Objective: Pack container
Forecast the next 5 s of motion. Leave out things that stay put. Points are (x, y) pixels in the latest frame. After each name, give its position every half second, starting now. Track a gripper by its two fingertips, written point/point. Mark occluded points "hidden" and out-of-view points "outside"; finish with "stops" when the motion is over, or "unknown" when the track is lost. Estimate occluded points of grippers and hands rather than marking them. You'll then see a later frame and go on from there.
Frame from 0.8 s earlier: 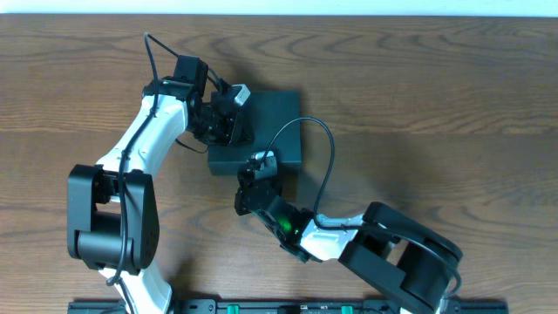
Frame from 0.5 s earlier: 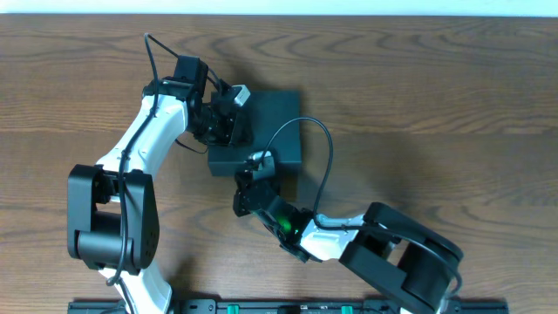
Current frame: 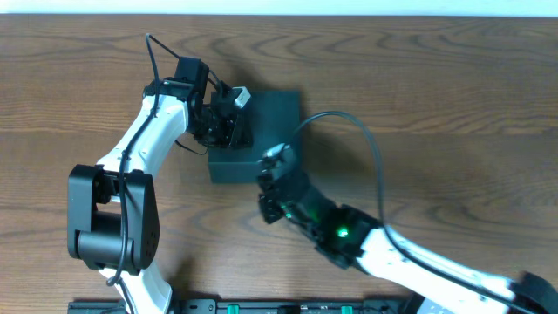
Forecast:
robot's left gripper: (251, 143)/(251, 143) (247, 140)/(248, 141) (264, 146)/(265, 146) (261, 148)/(262, 148) (261, 148)/(262, 149) (261, 149)/(262, 149) (259, 157)/(260, 157) (191, 120)/(192, 120) (151, 132)/(201, 146) (147, 135)/(198, 149) (93, 199)/(155, 201)
robot's right gripper: (261, 180)/(263, 179) (314, 167)/(314, 167) (320, 184)/(320, 184) (318, 190)/(318, 190) (288, 192)/(288, 192) (279, 176)/(279, 176) (273, 180)/(273, 180) (337, 157)/(344, 154) (337, 196)/(382, 181) (347, 222)/(391, 209) (347, 223)/(392, 209)

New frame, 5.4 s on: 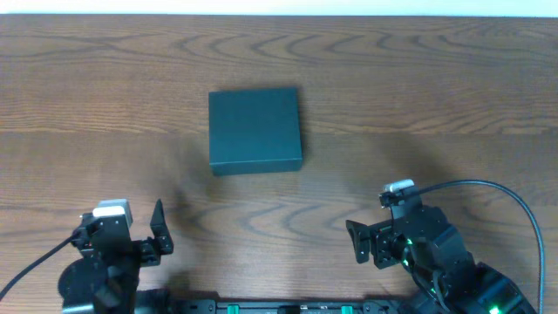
robot's left gripper: (108, 205)/(161, 201) (125, 199)/(171, 194) (128, 193)/(172, 188) stops
robot's right gripper: (347, 223)/(392, 209) (347, 223)/(392, 209) (347, 223)/(392, 209) (347, 223)/(392, 209) (347, 223)/(392, 209) (379, 195)/(429, 186) (379, 209)/(424, 203) (374, 214)/(418, 209) stops

